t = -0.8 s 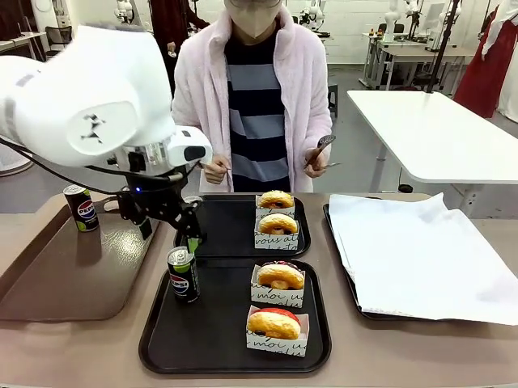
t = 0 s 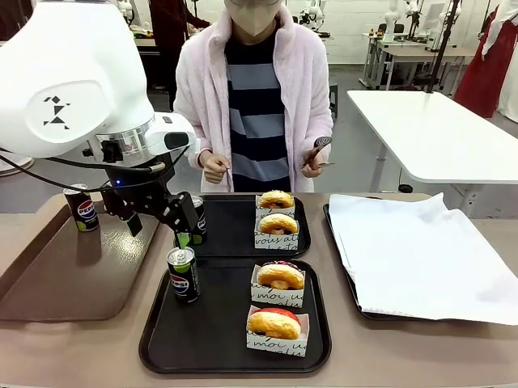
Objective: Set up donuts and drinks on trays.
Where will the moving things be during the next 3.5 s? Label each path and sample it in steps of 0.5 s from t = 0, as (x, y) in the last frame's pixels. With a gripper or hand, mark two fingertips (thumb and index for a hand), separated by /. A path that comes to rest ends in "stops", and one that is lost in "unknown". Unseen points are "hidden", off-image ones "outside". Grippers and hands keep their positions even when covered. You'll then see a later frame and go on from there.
metal tongs: (317, 154) (316, 155) (316, 156) (315, 157) (316, 157) (315, 158) (312, 157) (306, 155)
hand on the left: (230, 167)/(225, 171) (230, 166)/(225, 170) (230, 166)/(226, 170) (231, 166)/(226, 170) (231, 166)/(226, 170) (231, 166)/(227, 170) (228, 165)/(223, 169) (221, 189)/(215, 191)
robot's left gripper: (183, 244)/(140, 233) (177, 240)/(133, 231) (87, 226)/(38, 224) (86, 225)/(37, 224) (28, 185)/(9, 213) outside outside outside

